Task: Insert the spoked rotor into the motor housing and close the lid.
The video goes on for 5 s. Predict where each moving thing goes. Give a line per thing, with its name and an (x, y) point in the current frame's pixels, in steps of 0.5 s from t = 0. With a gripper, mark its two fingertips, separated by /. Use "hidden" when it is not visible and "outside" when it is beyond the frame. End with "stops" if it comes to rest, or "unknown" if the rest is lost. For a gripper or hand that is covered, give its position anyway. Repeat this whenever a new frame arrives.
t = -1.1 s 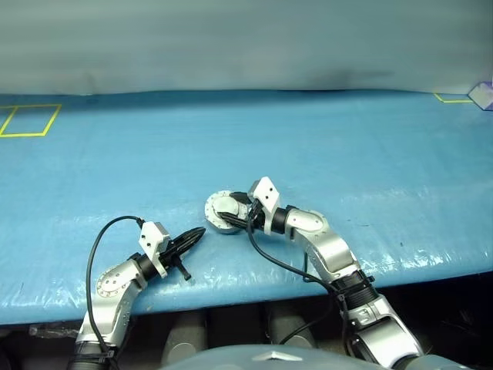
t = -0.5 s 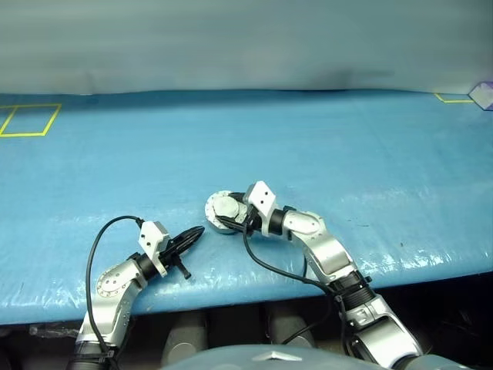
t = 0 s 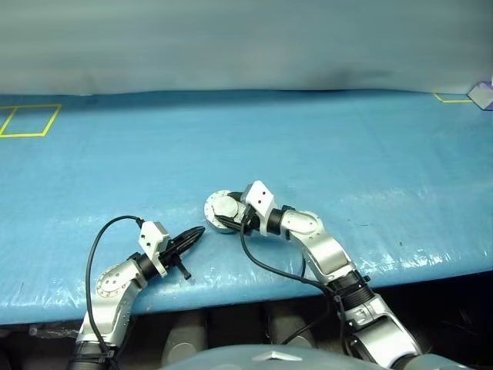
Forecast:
round gray motor housing with lid: (225, 211) (225, 211) (226, 210) (229, 211) (227, 212) (228, 212) (226, 213) (227, 210) (229, 202) (230, 194) (224, 183)
left gripper: (202, 226)/(205, 227) (202, 216)/(205, 218) (203, 204)/(206, 206) (210, 205)/(213, 207) (207, 208)/(210, 210) (207, 207)/(210, 209) (207, 207)/(210, 208) (205, 206)/(210, 208) (200, 205)/(208, 206) (195, 204)/(206, 205) (197, 199)/(209, 197)
right gripper: (214, 216)/(226, 194) (214, 215)/(226, 193) (213, 214)/(226, 193) (216, 214)/(230, 194) (230, 188)/(251, 177) (243, 199)/(245, 205) (236, 206)/(239, 213) (234, 210)/(238, 216) (238, 199)/(240, 206) (243, 188)/(243, 197) (240, 177)/(241, 186)

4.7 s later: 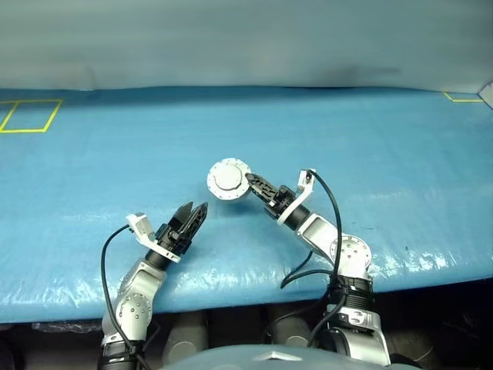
round gray motor housing with lid: (230, 180) (221, 185) (212, 190) (203, 194) (179, 197) (128, 193) (99, 192) stops
left gripper: (193, 201)/(208, 202) (199, 197)/(210, 194) (205, 193)/(212, 186) (204, 190)/(208, 181) (178, 190)/(178, 182) (122, 186)/(117, 177) (96, 185)/(88, 174) (80, 174)/(59, 190) (122, 181)/(115, 204) (180, 194)/(193, 217) (203, 200)/(225, 222)
right gripper: (245, 174)/(246, 184) (237, 178)/(238, 188) (228, 182)/(231, 191) (225, 182)/(228, 191) (231, 173)/(235, 181) (233, 170)/(236, 178) (229, 173)/(233, 181) (226, 180)/(230, 189) (232, 193)/(242, 191) (242, 206)/(257, 191) (246, 211)/(263, 191)

